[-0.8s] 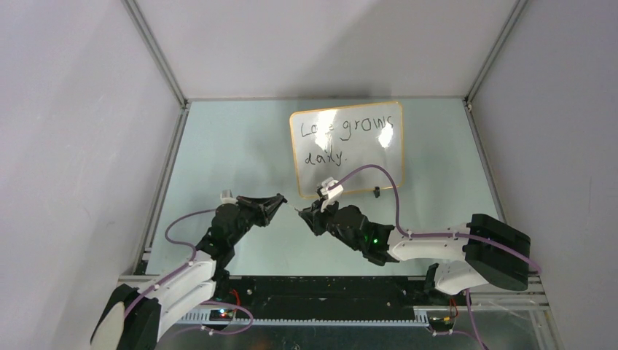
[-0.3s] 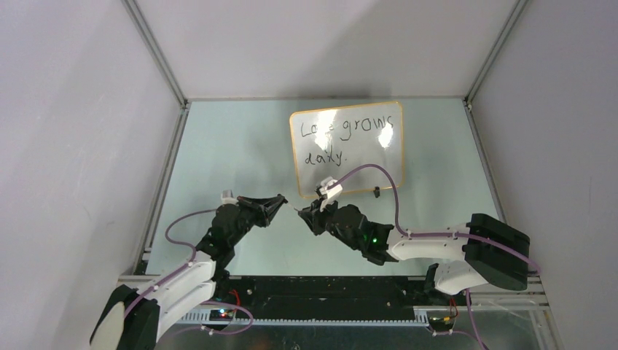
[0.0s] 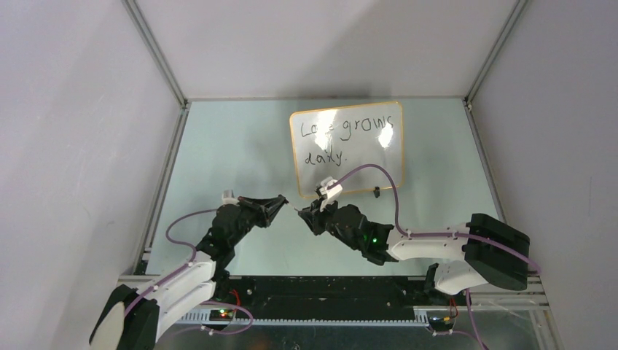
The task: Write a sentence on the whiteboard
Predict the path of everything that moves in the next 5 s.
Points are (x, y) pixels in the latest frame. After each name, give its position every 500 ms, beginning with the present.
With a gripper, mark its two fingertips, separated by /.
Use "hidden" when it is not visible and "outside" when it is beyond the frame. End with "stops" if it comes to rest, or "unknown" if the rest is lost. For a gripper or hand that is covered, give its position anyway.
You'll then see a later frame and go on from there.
white marker pen: (308, 218) (304, 218) (304, 216) (320, 209) (338, 205) (354, 217) (359, 223) hidden (395, 222) stops
black marker cap: (284, 199) (286, 202) (292, 205) (309, 201) (324, 202) (352, 229) (361, 237) hidden hidden hidden (403, 208)
robot's left gripper: (284, 198)/(284, 198) (287, 202)/(287, 202) (294, 205)/(294, 205) (301, 208)/(301, 208) (298, 218)/(295, 200) (257, 199)/(268, 184) (241, 199)/(256, 186) (239, 197)/(256, 186) (236, 196)/(254, 185) (233, 192)/(257, 182) (209, 186)/(236, 175)
robot's right gripper: (300, 211)/(302, 210) (297, 210)/(299, 209) (300, 211)/(302, 210) (308, 209)/(309, 208) (331, 202)/(333, 201) (362, 229)/(364, 228) (361, 238)/(363, 237) (405, 203)/(407, 204) (389, 214)/(411, 210) (381, 185)/(407, 188) (439, 166)/(462, 179)

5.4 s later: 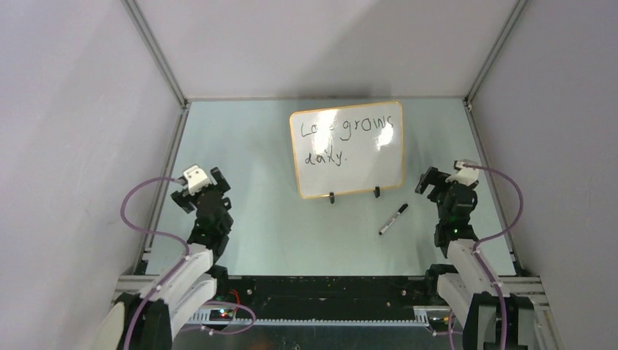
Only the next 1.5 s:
robot's left gripper: (184, 189)/(209, 173) (192, 177)/(216, 168) (198, 174)/(224, 167) (198, 175)/(225, 168)
robot's right gripper: (423, 175)/(450, 182) (412, 174)/(438, 179) stops

